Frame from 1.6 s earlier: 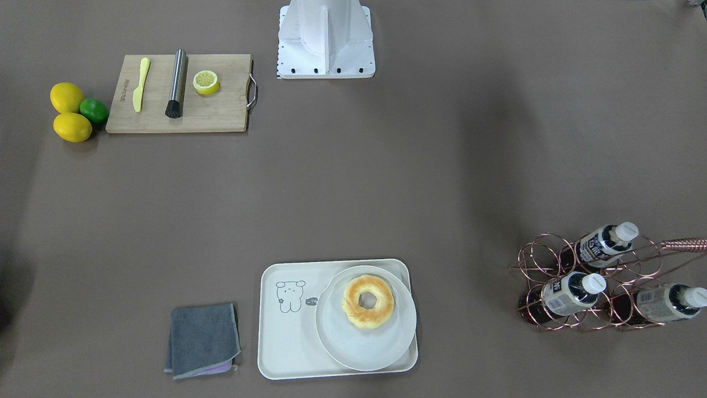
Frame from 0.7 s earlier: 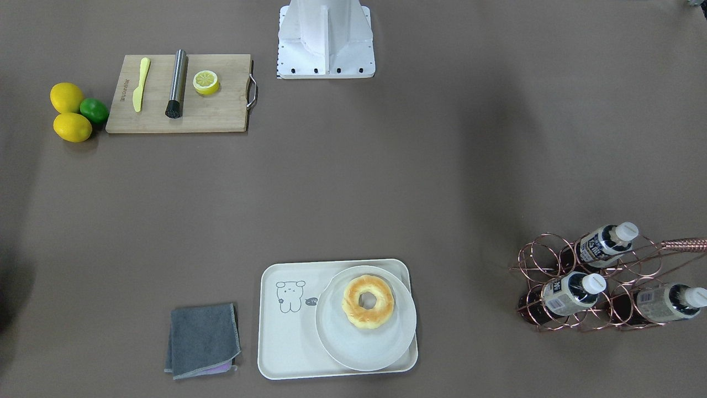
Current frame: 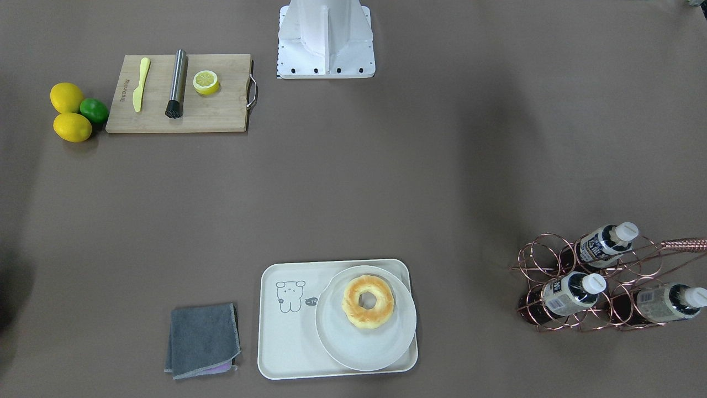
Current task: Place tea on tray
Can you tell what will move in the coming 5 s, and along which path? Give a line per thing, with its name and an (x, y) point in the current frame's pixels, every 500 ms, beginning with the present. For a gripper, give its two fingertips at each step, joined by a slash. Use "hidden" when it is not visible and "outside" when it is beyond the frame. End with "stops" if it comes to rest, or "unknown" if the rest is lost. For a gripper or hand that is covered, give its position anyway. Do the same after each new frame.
robot's left gripper: outside outside outside outside outside outside outside outside/(681, 128) (700, 166)/(649, 149) (682, 178)/(628, 166) (663, 192)/(608, 186)

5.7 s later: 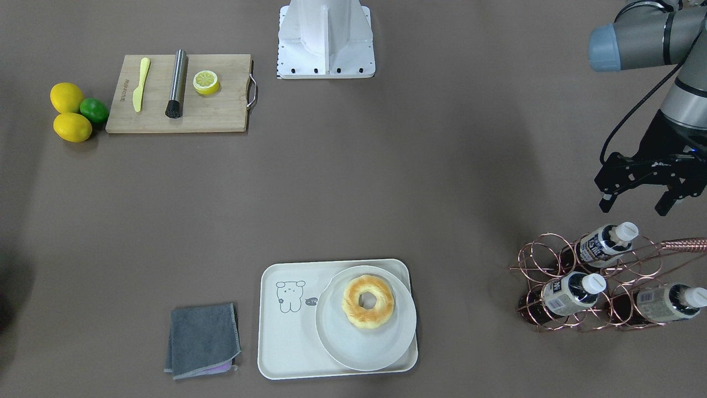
tea bottle with white cap: (594, 249) (594, 249) (594, 249) (594, 249) (600, 245) (621, 231) (642, 217) (584, 186) (485, 155) (420, 153) (355, 151)
robot's left gripper: (660, 211)/(606, 207) (659, 229)/(606, 225) (652, 236)/(604, 232) (647, 235)/(607, 231) (635, 235)/(616, 233) (659, 224)/(639, 222) (695, 200)/(673, 199) (656, 156)/(633, 154) (512, 122)/(493, 122) (413, 115)/(395, 116) (364, 124)/(346, 124)

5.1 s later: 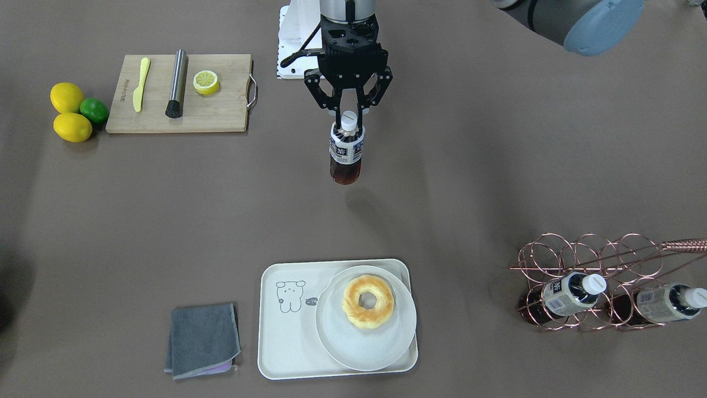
tea bottle with white cap: (346, 150) (340, 150) (333, 150) stops
robot's left gripper: (360, 124)/(343, 124) (345, 119)/(329, 119) (341, 122)/(326, 122) (342, 127)/(326, 127) (351, 124)/(318, 124) (370, 117)/(323, 113) (463, 144)/(413, 137) (596, 169)/(541, 169) (706, 178)/(646, 176) outside/(693, 164) outside
robot's right gripper: outside outside outside outside outside outside outside (18, 160)/outside (139, 163)/(83, 169) (221, 151)/(168, 158) (285, 131)/(235, 138)

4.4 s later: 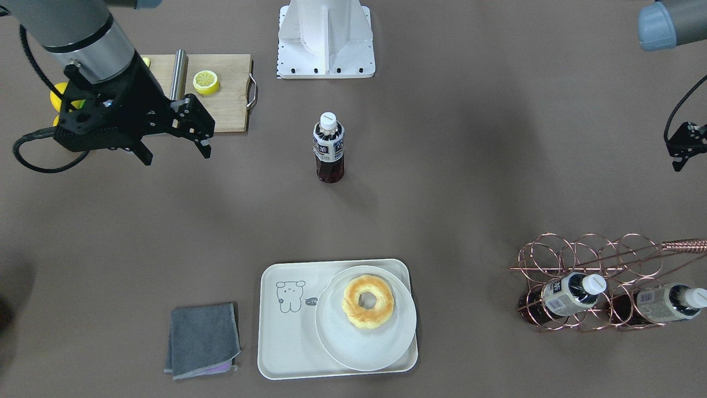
robot's left gripper: outside/(683, 167) outside outside outside outside outside outside outside outside outside outside
robot's right gripper: (206, 154)/(152, 161) (273, 135)/(223, 142) (339, 110)/(290, 114) (351, 113)/(306, 113) (336, 123)/(305, 124) (339, 121)/(307, 123) (340, 120)/(308, 121) (337, 122)/(309, 124) (338, 124)/(310, 125) (336, 124)/(312, 125) (331, 125)/(315, 126)

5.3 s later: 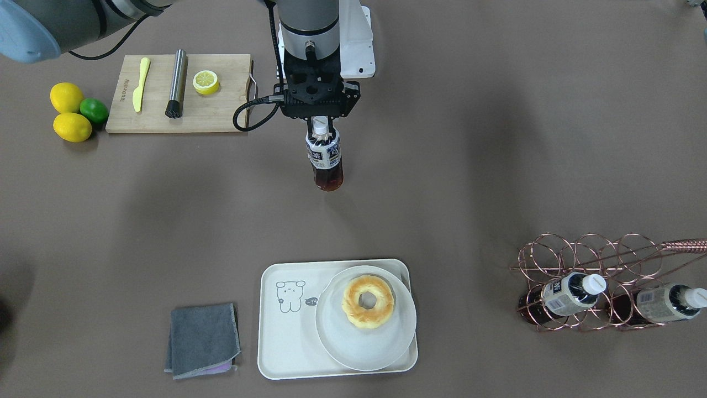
tea bottle with white cap: (325, 156) (300, 208) (275, 261) (274, 280) (276, 295) (278, 307) stops
robot's right gripper: (328, 129)/(311, 129) (309, 158)/(290, 159) (275, 232)/(254, 233) (268, 283)/(246, 284) (275, 297)/(255, 299) (280, 295)/(260, 297) (284, 296)/(247, 299) (291, 268)/(229, 272) (227, 205)/(165, 208) (41, 192)/outside outside

